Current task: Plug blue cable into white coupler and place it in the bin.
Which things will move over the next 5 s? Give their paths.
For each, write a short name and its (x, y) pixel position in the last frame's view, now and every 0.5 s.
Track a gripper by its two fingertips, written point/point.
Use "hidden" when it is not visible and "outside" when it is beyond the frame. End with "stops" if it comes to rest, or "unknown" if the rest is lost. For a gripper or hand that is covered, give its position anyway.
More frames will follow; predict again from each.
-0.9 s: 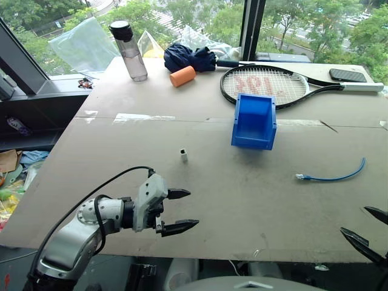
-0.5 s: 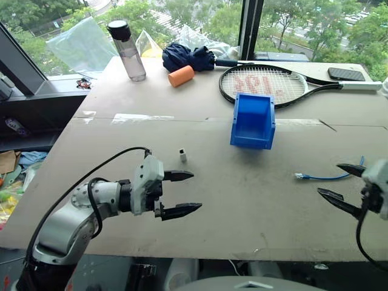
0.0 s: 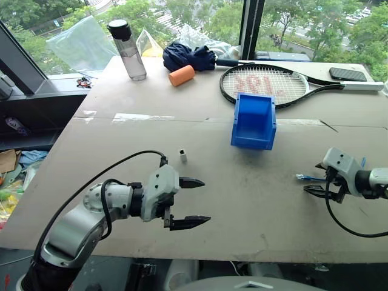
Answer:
blue network cable: (335, 176) (330, 176) (310, 176) (284, 179) (286, 180) (283, 179) (290, 166) (297, 150) (296, 145) (293, 146) (298, 144)
left gripper: (205, 184)/(211, 218) (209, 184)/(214, 222) (211, 178)/(217, 215) (215, 171)/(222, 201) (242, 166)/(247, 193) (248, 175)/(250, 183) (252, 172)/(253, 175) (254, 165)/(254, 168) (203, 137)/(214, 146) (180, 142)/(193, 155) (190, 152)/(194, 160)
right gripper: (315, 166)/(303, 188) (302, 168)/(296, 182) (278, 173)/(276, 180) (260, 176)/(255, 187) (299, 199)/(284, 218) (302, 204)/(283, 220) (274, 178)/(258, 186) (258, 160)/(253, 162) (257, 153)/(254, 155) stops

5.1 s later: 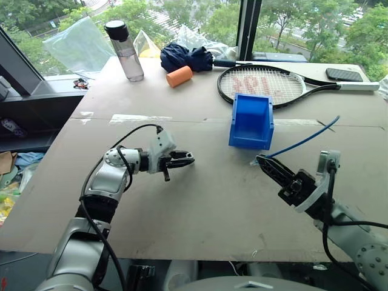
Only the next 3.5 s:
blue network cable: (299, 143) (262, 129) (244, 136) (234, 138) (229, 140) (246, 138) (284, 78) (267, 101)
white coupler: (182, 156) (233, 179) (233, 180) (234, 181) (232, 181) (232, 181) (253, 110) (254, 126)
left gripper: (193, 154)/(195, 160) (236, 174)/(238, 185) (236, 176)/(237, 186) (237, 176)/(238, 186) (235, 177)/(236, 187) (237, 171)/(239, 192) (204, 140)/(220, 159) (196, 145)/(212, 164)
right gripper: (259, 155)/(256, 157) (236, 164)/(233, 169) (232, 171)/(230, 177) (233, 172)/(231, 180) (230, 173)/(228, 180) (232, 172)/(230, 176) (259, 99)/(256, 102) (306, 133)/(290, 145)

